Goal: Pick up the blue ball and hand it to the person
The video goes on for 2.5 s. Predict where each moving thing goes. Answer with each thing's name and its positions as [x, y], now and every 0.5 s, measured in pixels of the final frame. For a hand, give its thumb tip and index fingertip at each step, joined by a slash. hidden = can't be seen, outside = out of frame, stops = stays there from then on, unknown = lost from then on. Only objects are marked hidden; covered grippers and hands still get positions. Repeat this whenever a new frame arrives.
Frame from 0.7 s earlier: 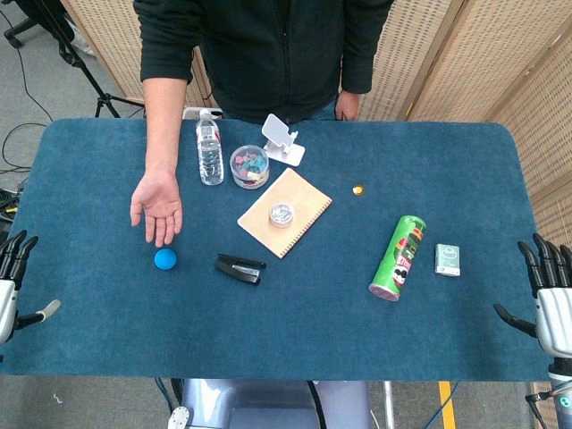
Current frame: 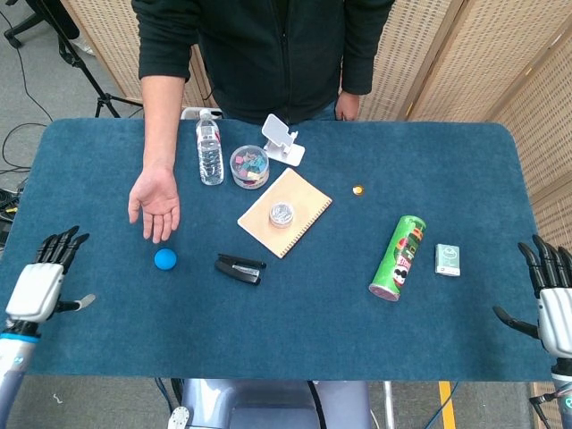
blue ball: [165, 259] [165, 259] [163, 260] [150, 258] [140, 240] [148, 217]
left robot hand: [94, 297]/[88, 234] [137, 280]/[134, 231] [156, 274]/[154, 240] [148, 271]/[149, 246] [138, 253]/[139, 226] [147, 230]/[147, 204]

